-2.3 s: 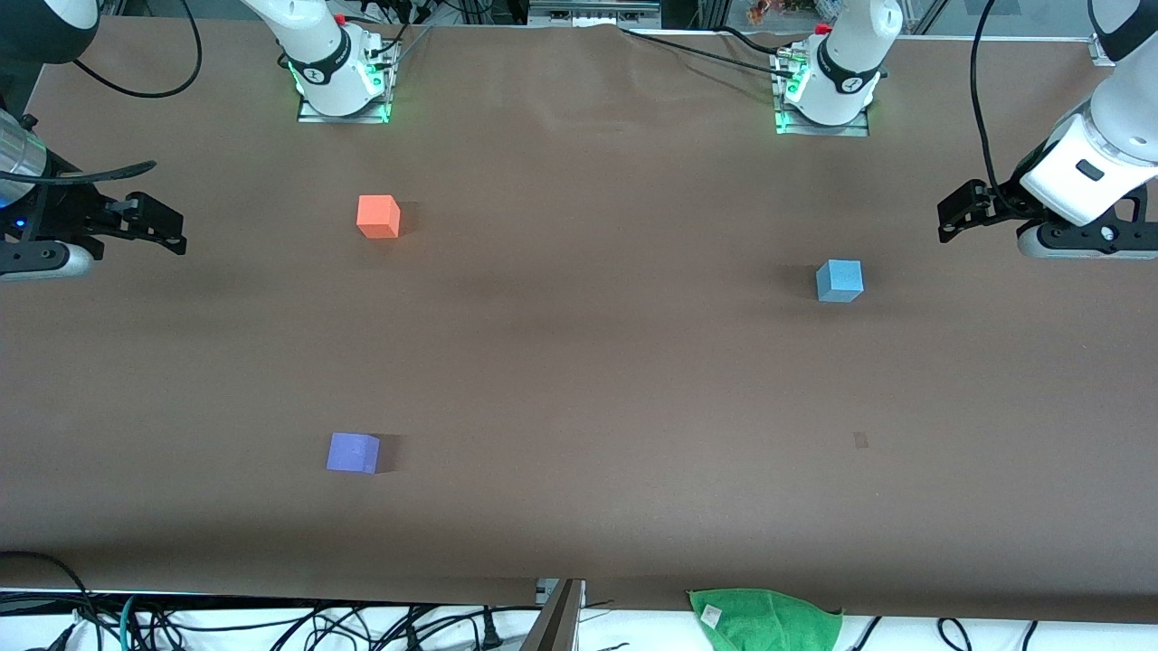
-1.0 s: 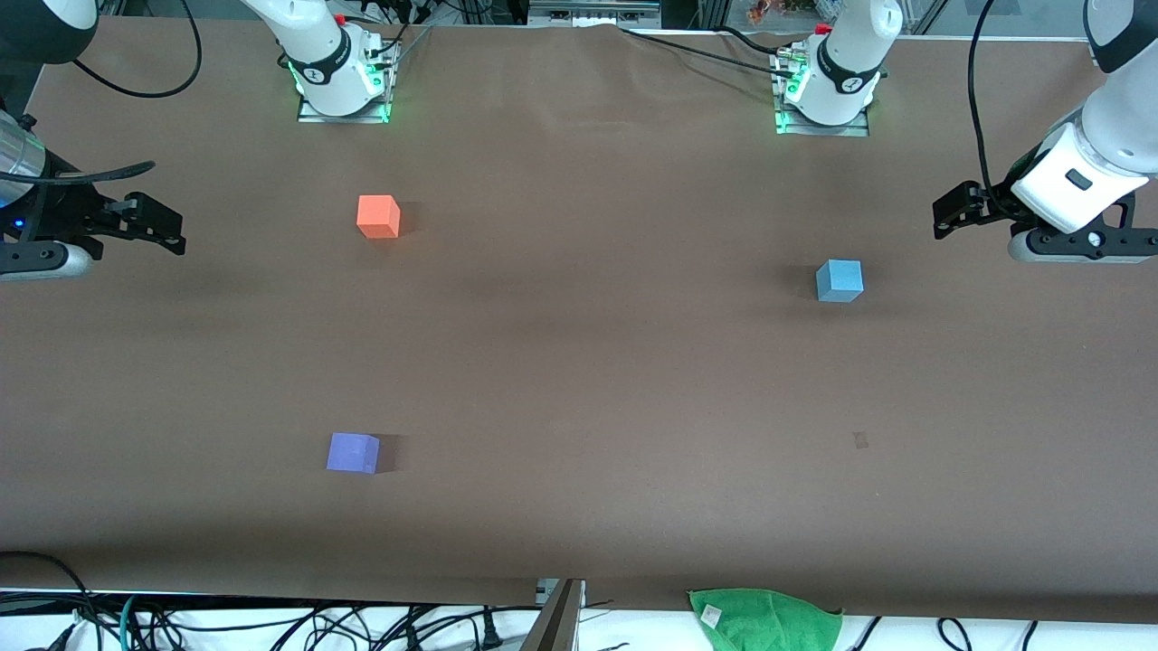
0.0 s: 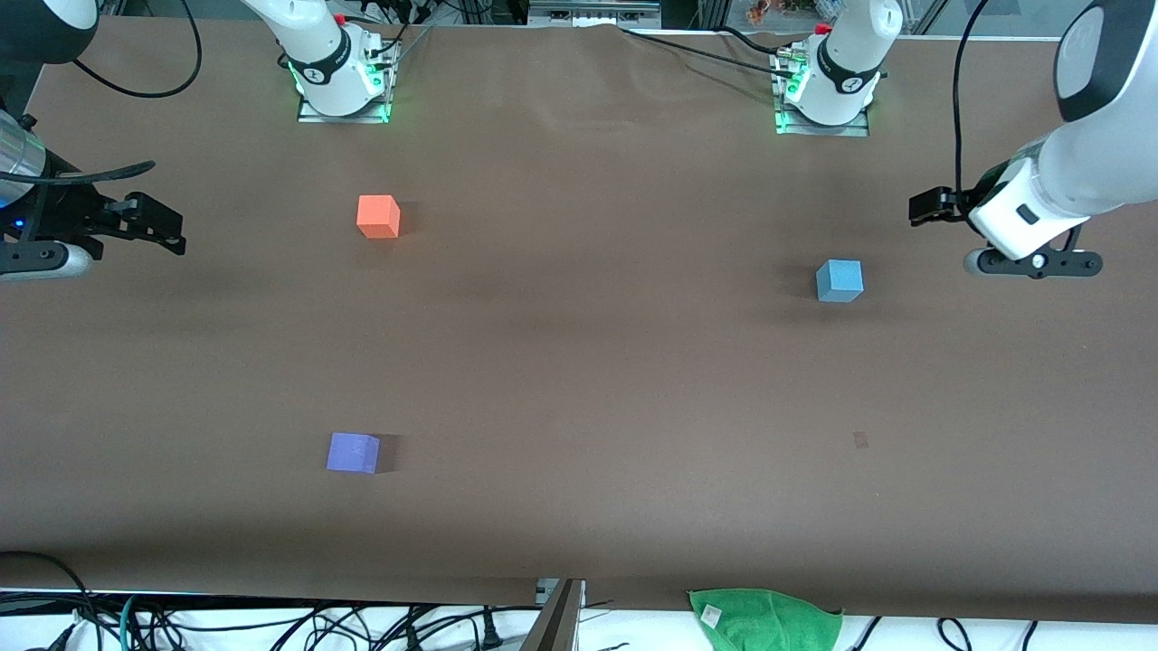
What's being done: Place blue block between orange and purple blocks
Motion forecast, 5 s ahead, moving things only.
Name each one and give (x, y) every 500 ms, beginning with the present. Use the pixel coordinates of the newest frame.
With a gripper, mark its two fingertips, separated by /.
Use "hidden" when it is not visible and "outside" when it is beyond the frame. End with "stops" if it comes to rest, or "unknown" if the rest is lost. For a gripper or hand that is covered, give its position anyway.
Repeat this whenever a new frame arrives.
light blue block: (840, 280) (840, 280) (840, 280) (840, 280) (840, 280) (841, 284) (833, 292) (802, 301) hidden hidden hidden
robot's left gripper: (915, 218)/(982, 220) (862, 262)/(919, 265) (836, 278)/(886, 283) (825, 283)/(872, 289) (814, 279)/(859, 286) (821, 283)/(850, 286) (832, 295)/(862, 299) (821, 295)/(855, 299) (694, 291)/(725, 293) (597, 291)/(626, 293) (571, 296)/(598, 296)

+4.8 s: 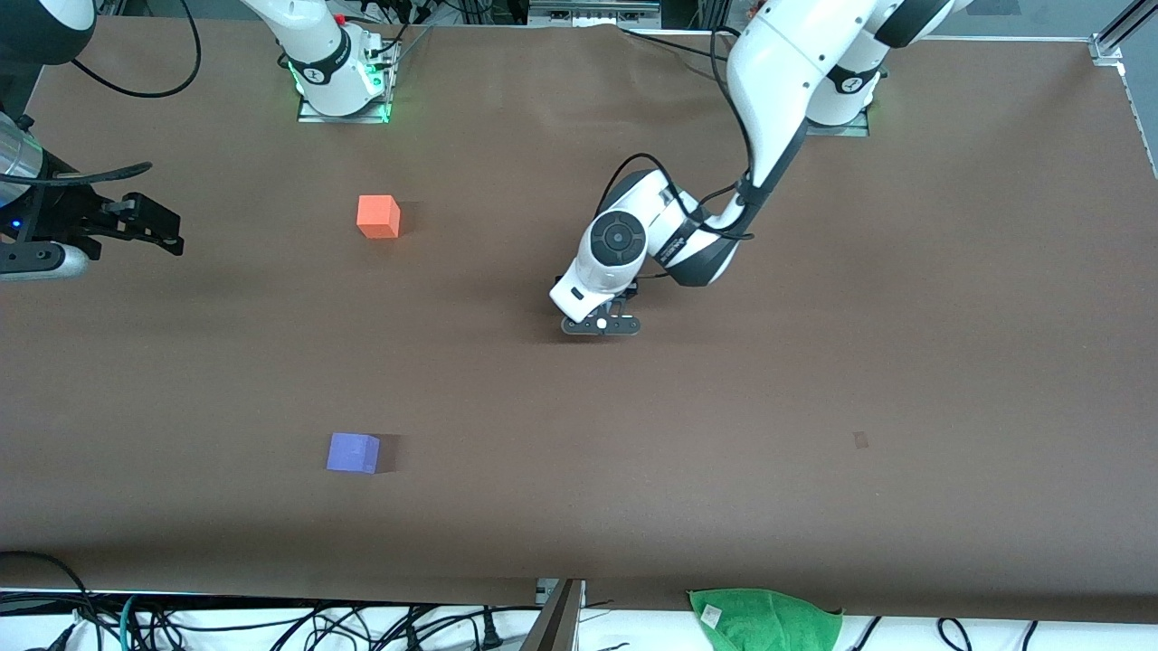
robot's left gripper: (578, 296)/(606, 296) (568, 296)/(599, 296) (560, 292)/(608, 291) (647, 274)/(706, 266) (831, 274)/(899, 273) (941, 267)/(1016, 276) (970, 232)/(1046, 238) (961, 223)/(1034, 229) (963, 223)/(1036, 228) stops
robot's right gripper: (102, 252)/(177, 248) (102, 252)/(177, 248) (102, 252)/(177, 248) (104, 252)/(179, 248) (134, 261)/(207, 254) (178, 266)/(248, 255) (294, 273)/(360, 267) (452, 269)/(512, 270) (536, 274)/(590, 272) (561, 281)/(611, 277) (562, 295)/(610, 290)

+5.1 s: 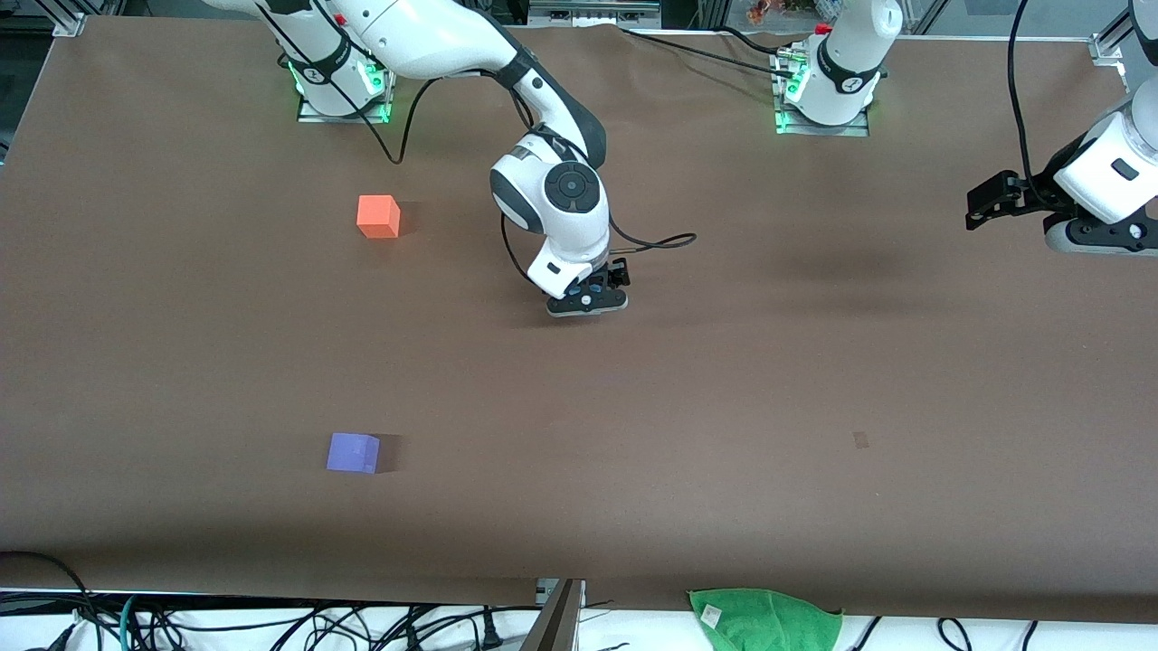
light blue block: (583, 293) (583, 293) (583, 293) (584, 297) (560, 311) (472, 336) (399, 338) (357, 334) stops
robot's right gripper: (562, 296)/(609, 291) (564, 296)/(610, 291) (568, 296)/(610, 291) (576, 299)/(604, 296) (555, 313)/(585, 311) (457, 328)/(488, 331) (369, 327)/(399, 329) (336, 326)/(365, 325) (340, 328)/(369, 328) stops

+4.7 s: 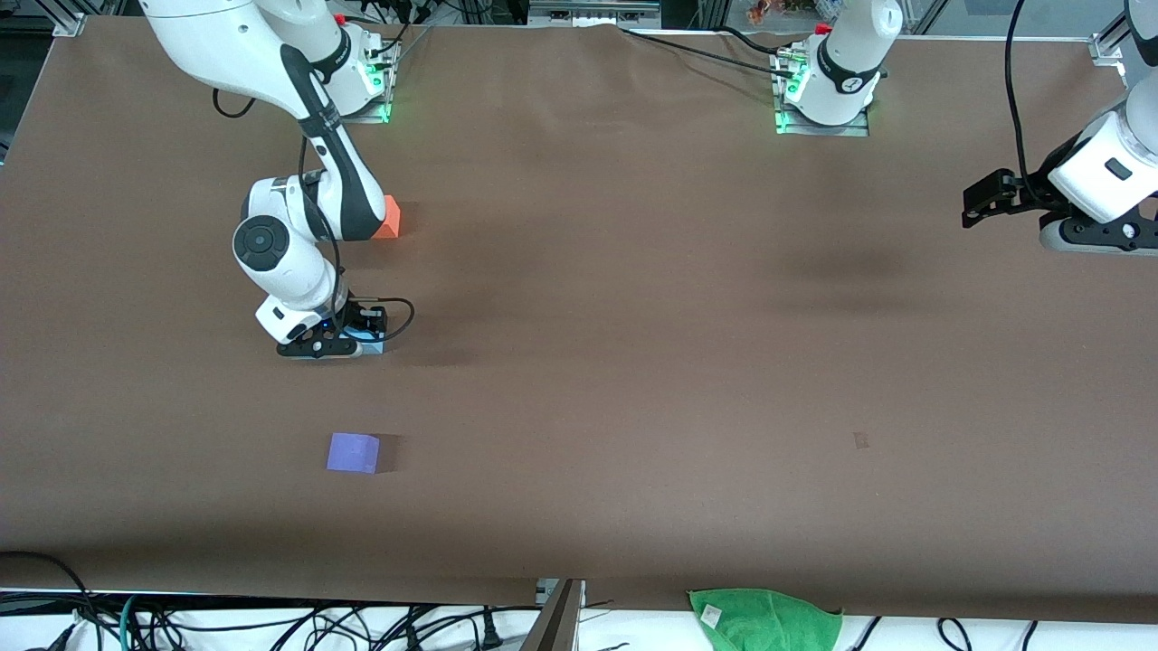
robot's right gripper: (346, 334)/(374, 334) (343, 334)/(377, 333) (336, 334)/(383, 333) (319, 345)/(369, 340) (262, 331)/(319, 323) (230, 310)/(291, 300) (198, 266)/(260, 254) (128, 219)/(199, 208) (94, 200)/(175, 191) (101, 202)/(181, 192) (103, 205)/(183, 196)

